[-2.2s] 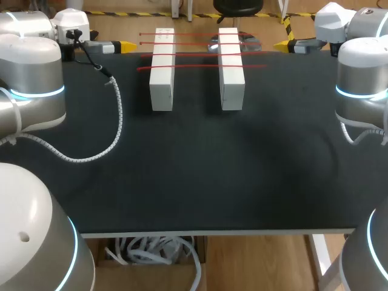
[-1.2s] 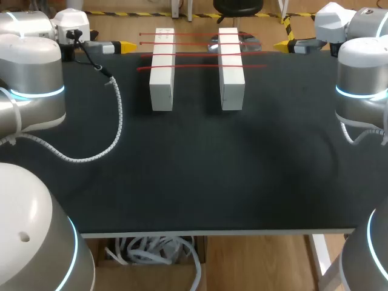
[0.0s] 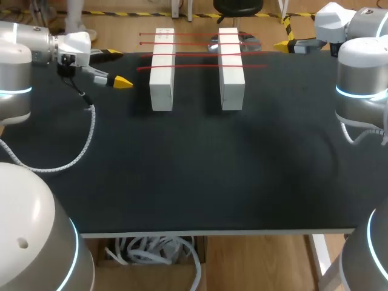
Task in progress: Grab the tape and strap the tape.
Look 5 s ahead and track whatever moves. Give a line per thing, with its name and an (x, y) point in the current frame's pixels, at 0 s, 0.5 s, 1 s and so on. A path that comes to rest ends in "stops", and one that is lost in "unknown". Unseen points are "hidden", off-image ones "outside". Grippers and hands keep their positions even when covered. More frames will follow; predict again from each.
robot's left gripper: (127, 68) (133, 66) (133, 66) (131, 66) (135, 69) (139, 66) (138, 66) (135, 67) (136, 67) stops

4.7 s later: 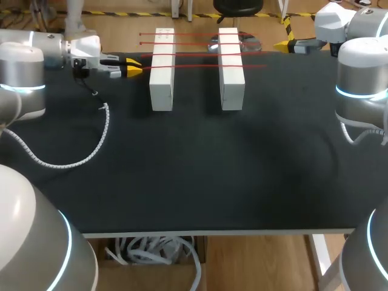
red zip tie: (202, 65) (202, 65) (202, 65) (200, 65) (199, 64) (197, 62) (194, 54) (197, 35) (202, 22) (207, 12) (212, 2)
robot's left gripper: (137, 67) (138, 67) (139, 67) (138, 69) (137, 68) (134, 64) (130, 51) (134, 23) (161, 6) outside outside

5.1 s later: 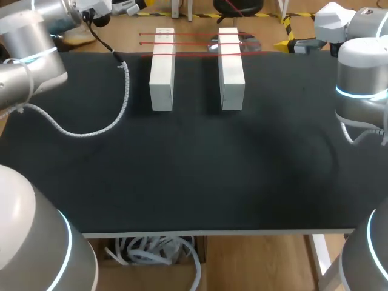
robot's right gripper: (294, 31) (294, 31) (294, 31) (294, 31) (294, 31) (294, 31) (296, 27) (300, 21) (296, 22) (297, 21) (295, 15)

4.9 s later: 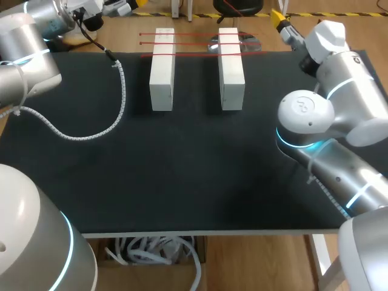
robot's right gripper: (297, 17) (292, 7) (285, 8) (282, 9) (282, 10) (267, 3) (275, 11) (276, 18) (270, 22) (256, 24) (265, 27)

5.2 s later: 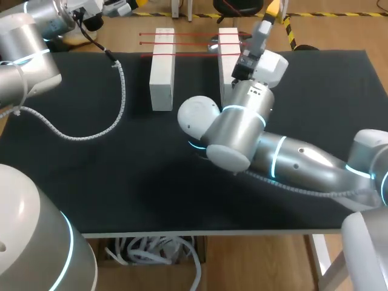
robot's right gripper: (268, 23) (273, 19) (262, 23) (257, 25) (264, 17) (264, 18) (264, 17) (265, 17) (258, 20) (257, 21) (257, 24)

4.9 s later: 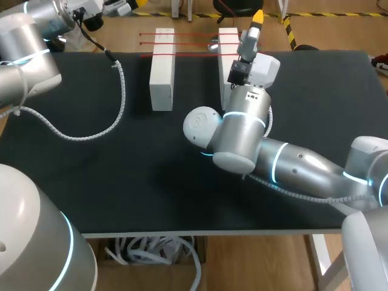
red zip tie: (209, 0) (209, 0) (209, 0) (211, 0) (212, 0) (213, 0) (222, 1) (222, 1) (222, 9) (223, 16) (226, 18)
robot's right gripper: (256, 24) (254, 25) (254, 29) (258, 27) (261, 19) (262, 15) (263, 14) (262, 14) (262, 15) (262, 18) (261, 20)

